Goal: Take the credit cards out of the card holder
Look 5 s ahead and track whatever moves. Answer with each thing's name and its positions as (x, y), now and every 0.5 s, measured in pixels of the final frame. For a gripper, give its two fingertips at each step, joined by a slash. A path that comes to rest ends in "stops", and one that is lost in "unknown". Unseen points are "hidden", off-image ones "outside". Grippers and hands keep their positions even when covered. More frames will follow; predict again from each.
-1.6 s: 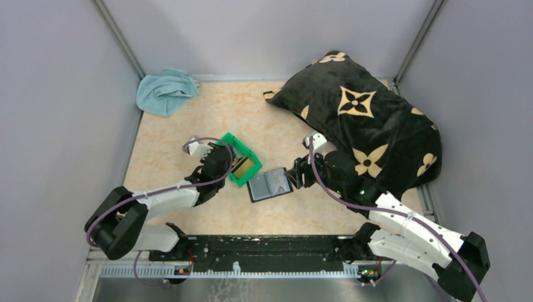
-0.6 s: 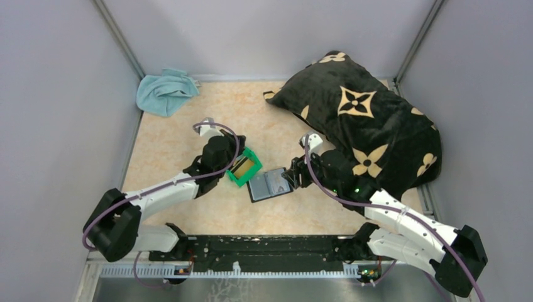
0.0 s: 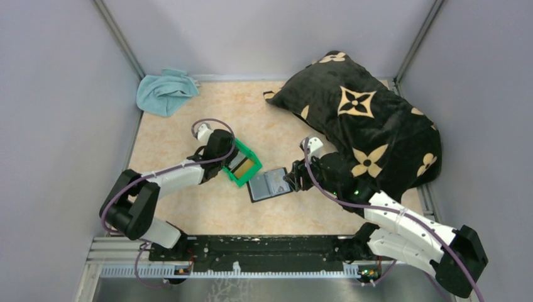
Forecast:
green plastic bin: (238, 159) (238, 159) (238, 160) (236, 164) (234, 162) (231, 159) (228, 155) stops
robot's left gripper: (236, 148)/(236, 148) (238, 146)/(240, 144) (240, 158)/(255, 151) (242, 168)/(257, 163) (239, 161)/(254, 155) (234, 153)/(249, 146) (252, 174)/(266, 173) (261, 182)/(274, 178) (266, 183)/(278, 179) (268, 185)/(277, 181) (266, 181)/(273, 177)
robot's right gripper: (284, 176)/(292, 171) (285, 176)/(291, 172) (288, 174)/(288, 174) (285, 176)/(292, 172) (286, 177)/(293, 173) (288, 176)/(293, 173) (287, 173)/(287, 173) (284, 176)/(284, 176) (284, 182)/(284, 182) stops

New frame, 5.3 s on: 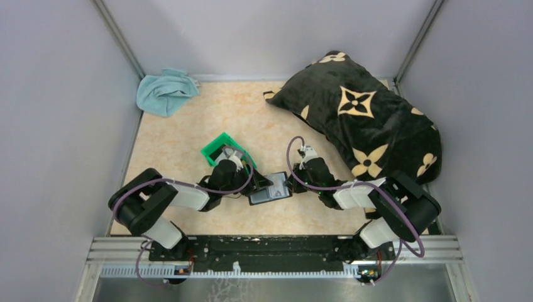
silver credit card: (277, 186) (278, 187) (278, 187) (277, 186) (276, 187) (272, 188) (267, 191) (262, 193) (260, 185) (260, 181) (265, 185)
robot's left gripper: (265, 187)/(272, 183) (270, 188)/(275, 184) (270, 189)/(273, 187) (273, 186)/(277, 183) (275, 185)/(278, 183) (270, 188)/(272, 185) (267, 187)/(267, 187) (261, 191)/(261, 191) (252, 176)/(252, 176) (260, 180)/(260, 180) (262, 185)/(262, 185)

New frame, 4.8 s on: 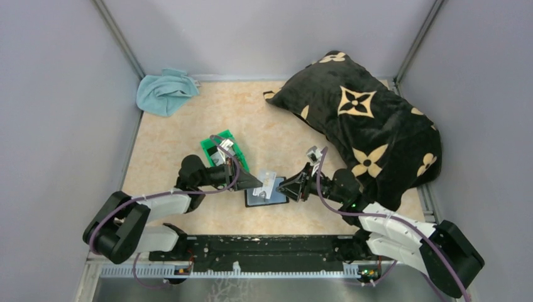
silver credit card: (265, 184) (266, 187) (267, 184) (267, 182) (261, 154) (237, 150) (242, 158) (254, 169) (256, 182) stops
robot's left gripper: (262, 184)/(262, 184) (263, 187)/(263, 187) (264, 185)/(263, 186) (263, 180)/(263, 180) (259, 152)/(259, 152) (231, 152)/(231, 152) (237, 147)/(237, 147) (250, 172)/(250, 172) (252, 179)/(252, 179) (252, 179)/(252, 179) (251, 175)/(251, 176)
robot's right gripper: (277, 188)/(279, 184) (273, 186)/(274, 184) (274, 184)/(274, 184) (276, 180)/(276, 180) (278, 182)/(283, 178) (277, 182)/(282, 177) (279, 186)/(284, 181) (274, 158)/(279, 149) (268, 171)/(271, 161) (261, 177)/(263, 169) (261, 170)/(261, 170)

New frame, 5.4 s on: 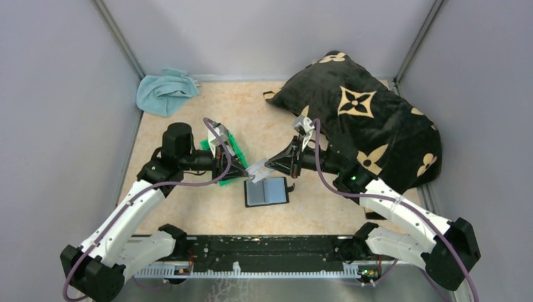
silver credit card: (260, 170) (260, 169) (252, 161) (234, 151) (225, 153) (224, 156) stops
robot's left gripper: (248, 171)/(248, 173) (248, 171)/(248, 171) (245, 165)/(245, 165) (228, 151)/(228, 151) (217, 153)/(217, 153) (220, 157)/(220, 157) (209, 157)/(221, 149) (256, 166)/(256, 166) (251, 187)/(251, 187) (248, 193)/(248, 193) (254, 192)/(254, 192)
robot's right gripper: (266, 162)/(266, 162) (267, 163)/(267, 163) (271, 157)/(278, 150) (274, 158)/(281, 151) (275, 163)/(282, 157) (276, 163)/(284, 158) (278, 166)/(285, 161) (291, 177)/(291, 177) (280, 189)/(280, 189) (274, 193)/(276, 192) (272, 192)/(272, 192)

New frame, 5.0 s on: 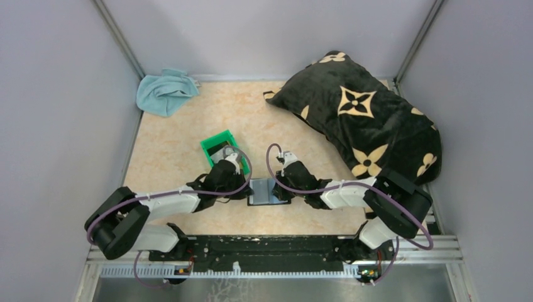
robot's left gripper: (254, 192)/(254, 192) (256, 191)/(256, 191) (264, 183)/(264, 183) (270, 186)/(270, 186) (254, 177)/(255, 177) (253, 184)/(254, 184) (255, 186)/(255, 186) (254, 186)/(254, 186) (253, 189)/(254, 189) (255, 185)/(258, 185) (252, 183)/(268, 184)
robot's right gripper: (272, 192)/(272, 192) (271, 192)/(271, 192) (270, 191)/(270, 191) (270, 191)/(270, 191) (276, 190)/(276, 190) (290, 187)/(291, 187) (293, 187)/(302, 185) (293, 196)/(298, 195) (299, 192)/(299, 192) (297, 174)/(304, 173) (294, 156)/(313, 152)

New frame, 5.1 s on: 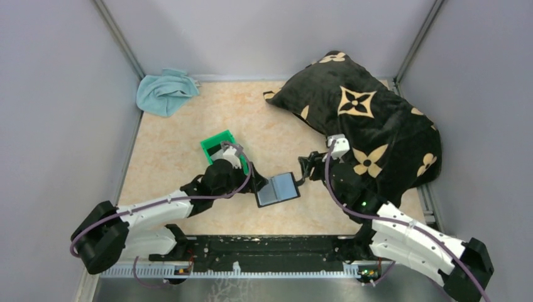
robot's left gripper: (252, 178)/(267, 180) (263, 184)/(264, 184) (259, 187)/(264, 187) (258, 188)/(262, 188) (259, 192)/(259, 192) (259, 193)/(259, 193) (261, 193)/(261, 193) (265, 192)/(265, 192) (269, 186)/(269, 186) (257, 191)/(266, 189) (257, 196)/(257, 196)
robot's right gripper: (300, 157)/(311, 155) (283, 180)/(283, 180) (275, 188)/(275, 188) (275, 187)/(275, 187) (275, 187)/(275, 187) (275, 187)/(275, 187) (275, 188)/(275, 188) (276, 187)/(276, 187) (275, 189)/(275, 189) stops

